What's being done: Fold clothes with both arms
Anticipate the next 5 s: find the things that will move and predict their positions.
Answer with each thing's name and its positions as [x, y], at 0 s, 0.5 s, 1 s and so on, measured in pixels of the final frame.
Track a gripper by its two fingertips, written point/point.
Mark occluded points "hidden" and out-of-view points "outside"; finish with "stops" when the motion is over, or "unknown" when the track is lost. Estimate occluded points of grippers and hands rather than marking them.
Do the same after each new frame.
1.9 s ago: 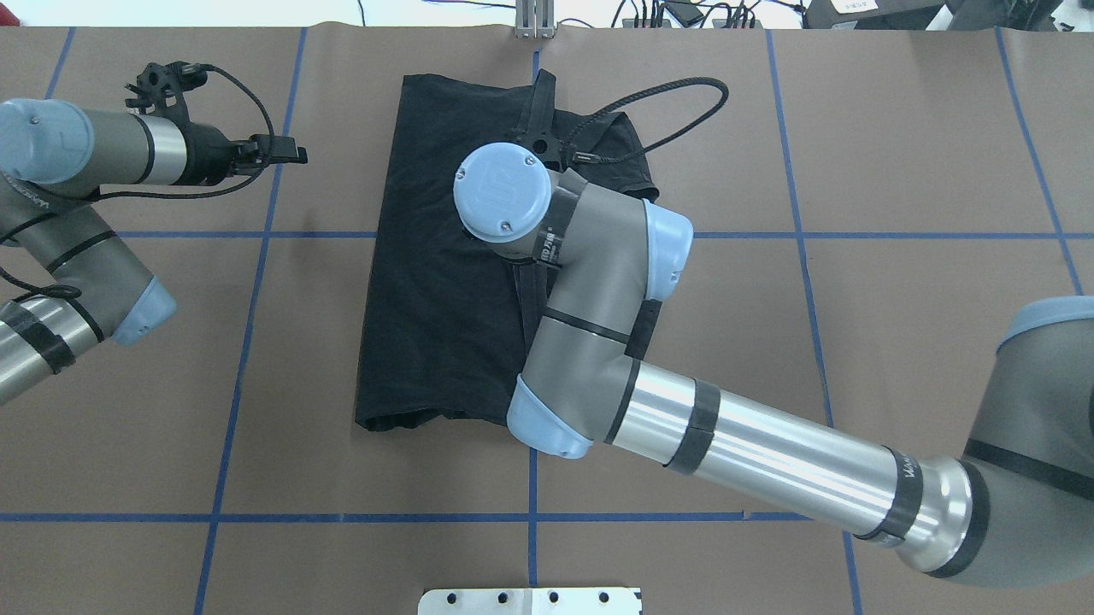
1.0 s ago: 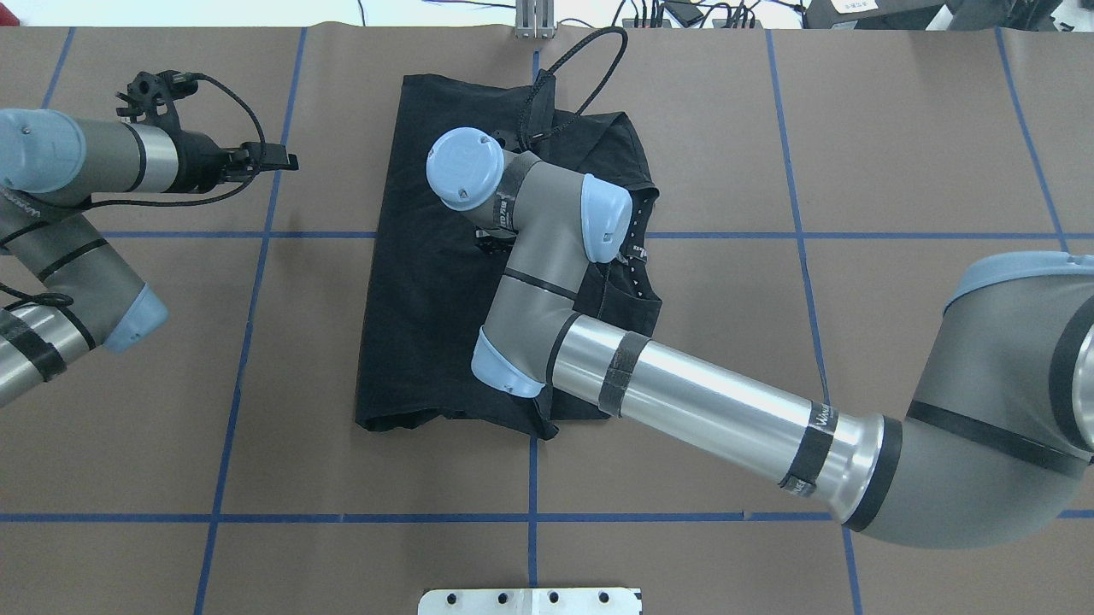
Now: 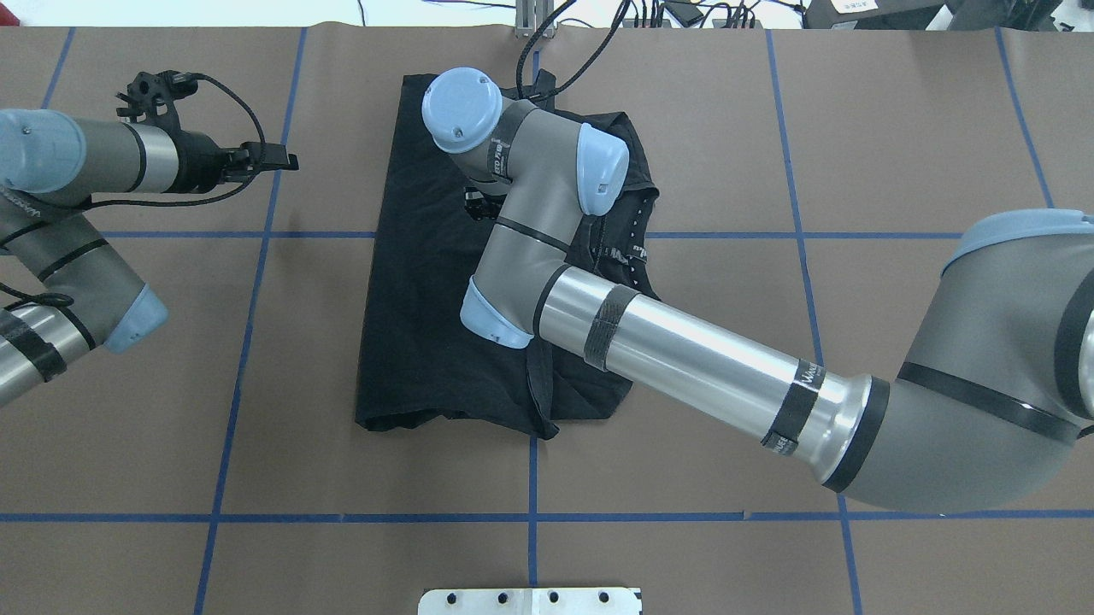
black T-shirt: [509, 256] [509, 256] [509, 256] [519, 258] [532, 260] stops
robot's right gripper: [507, 221]/[560, 212] [507, 225]/[560, 216] [525, 222]/[576, 212] [577, 226]/[628, 215] [680, 251]/[734, 235] [685, 255]/[744, 238] [588, 290]/[646, 314] [570, 363]/[614, 411] [577, 387]/[613, 439] stops

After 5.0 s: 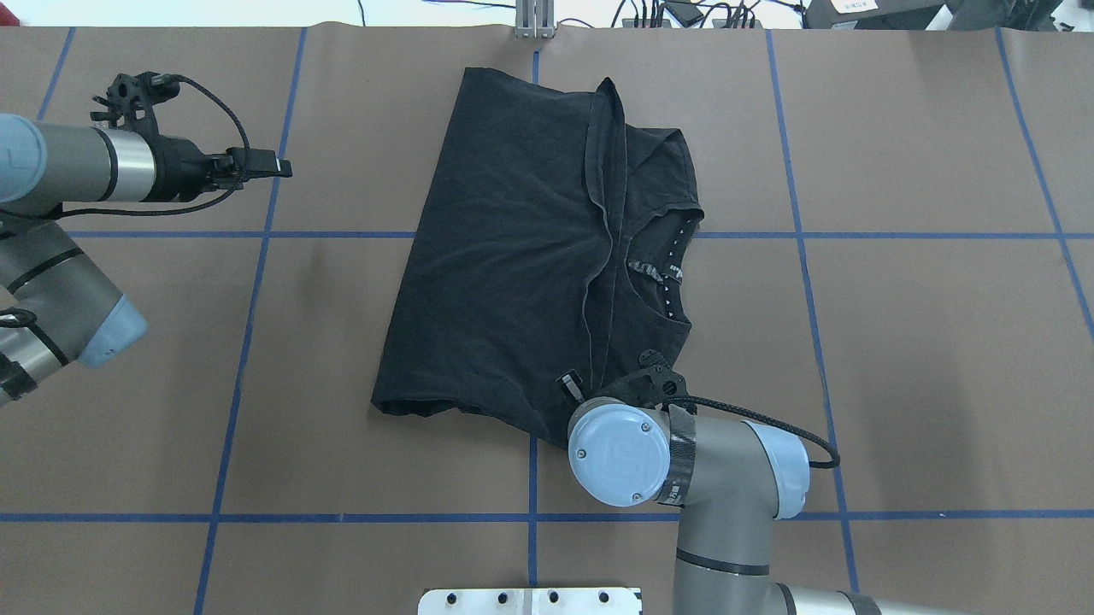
black T-shirt: [540, 261] [540, 261] [540, 261] [543, 263] [554, 271] [565, 279] [578, 288] stops
robot's left gripper: [244, 182]/[290, 171] [245, 181]/[290, 170] [245, 181]/[291, 169] [249, 179]/[294, 167] [290, 239]/[329, 210] [349, 374]/[387, 337] [398, 444]/[436, 408] [423, 488]/[460, 459] [433, 496]/[461, 475] [438, 492]/[465, 471] [441, 485]/[467, 465]
robot's right gripper: [575, 393]/[609, 441] [579, 401]/[603, 436] [584, 412]/[594, 426] [586, 415]/[587, 416] [623, 425]/[624, 426] [638, 430]/[639, 431] [661, 438]/[663, 439] [669, 441]/[671, 442] stops

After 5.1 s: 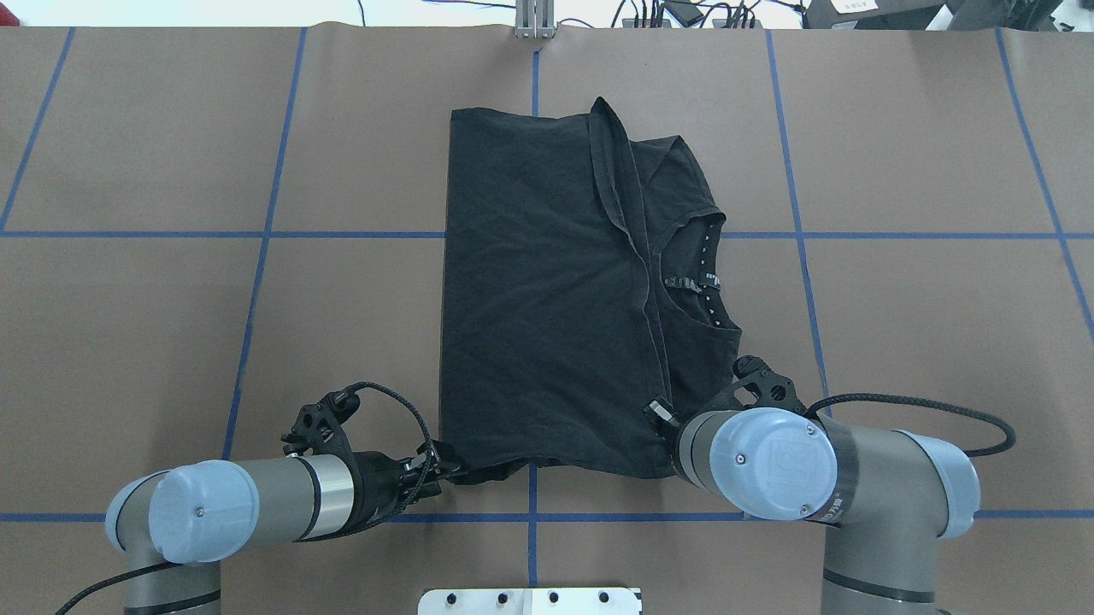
black T-shirt: [585, 290] [585, 290] [585, 290] [588, 298] [595, 312] [599, 303] [599, 278] [600, 252] [596, 240] [595, 234] [595, 230]
robot's left gripper: [441, 484]/[467, 464] [440, 480]/[465, 461] [448, 474]/[463, 462] [460, 463]/[461, 463] [463, 458]/[464, 457] [466, 453]/[467, 453] [461, 335]/[461, 334] [448, 212]/[449, 211] [455, 157]/[456, 156] [431, 112]/[451, 98] [404, 98]/[451, 65]
robot's right gripper: [669, 442]/[671, 444] [669, 441]/[671, 443] [670, 442]/[671, 443] [671, 442]/[672, 444] [686, 450]/[688, 452] [712, 441]/[714, 443] [704, 313]/[705, 314] [686, 210]/[687, 211] [679, 180]/[681, 181] [652, 115]/[666, 127] [636, 56]/[682, 94]

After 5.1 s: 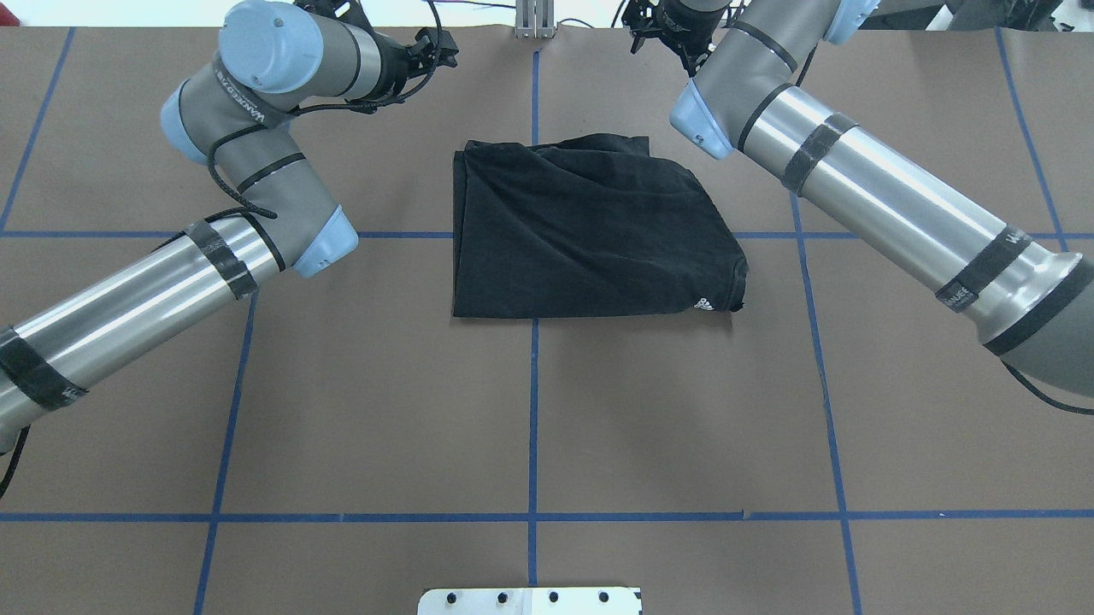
robot's left gripper: [401, 95]/[450, 63] [302, 112]/[357, 105] [45, 121]/[104, 144] outside outside outside outside outside stops
robot's right gripper: [641, 53]/[689, 91] [759, 78]/[819, 100] [973, 133]/[1044, 136] outside outside outside outside outside outside outside outside

